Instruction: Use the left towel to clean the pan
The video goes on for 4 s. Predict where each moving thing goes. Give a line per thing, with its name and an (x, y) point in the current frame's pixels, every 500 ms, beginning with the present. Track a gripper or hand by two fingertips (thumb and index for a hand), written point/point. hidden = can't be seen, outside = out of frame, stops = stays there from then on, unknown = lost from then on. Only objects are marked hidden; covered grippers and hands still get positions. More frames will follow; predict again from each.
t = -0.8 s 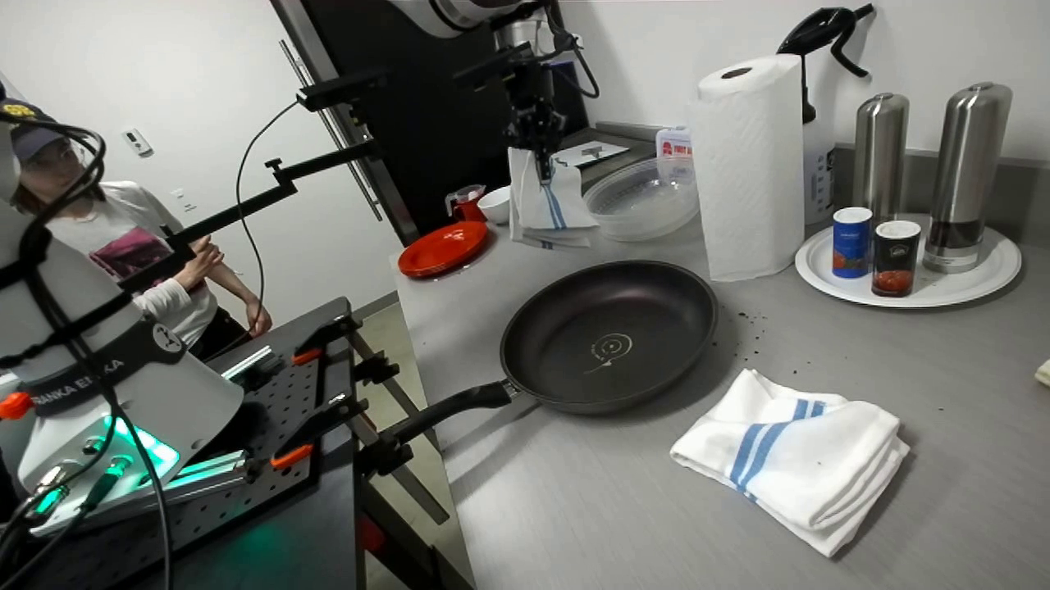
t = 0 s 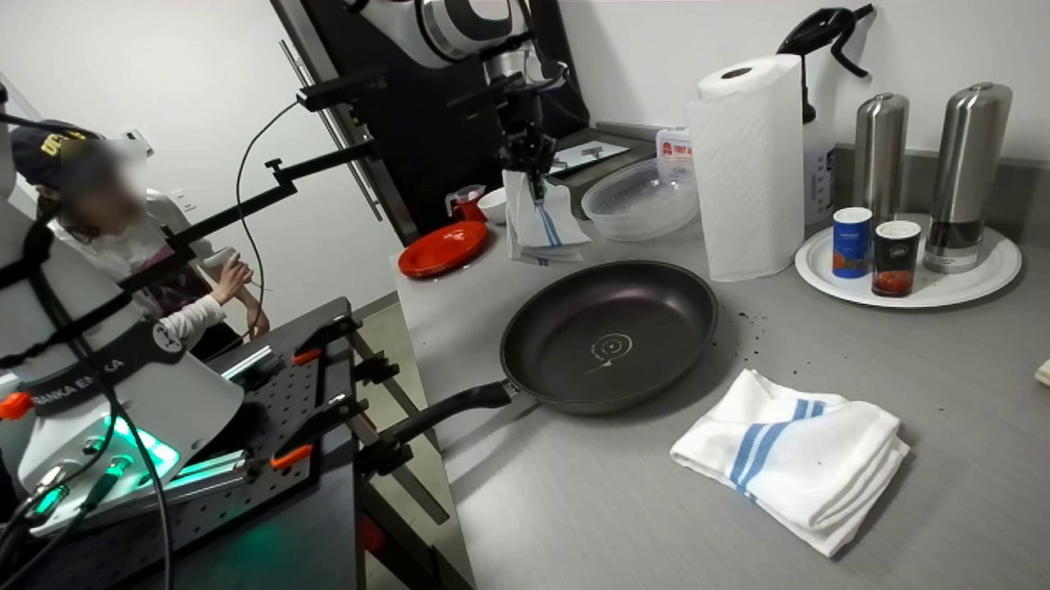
white towel with blue stripes: (543, 220) (558, 241) (549, 251) (543, 255) (538, 271) (536, 282) stops
human hand on the left: (235, 256)/(251, 270) (244, 263)/(259, 275) (249, 255)/(261, 267) (249, 257)/(262, 269) (248, 257)/(261, 270) (228, 255)/(239, 270) (186, 254)/(198, 271) (135, 255)/(152, 272) (105, 256)/(125, 272)
gripper: (540, 203)/(534, 204) (557, 227)/(550, 228) (545, 238)/(539, 239) (535, 239)/(529, 240) (540, 239)/(524, 243) (552, 230)/(518, 237) (567, 205)/(525, 207) (583, 159)/(530, 157) (568, 118)/(510, 121)

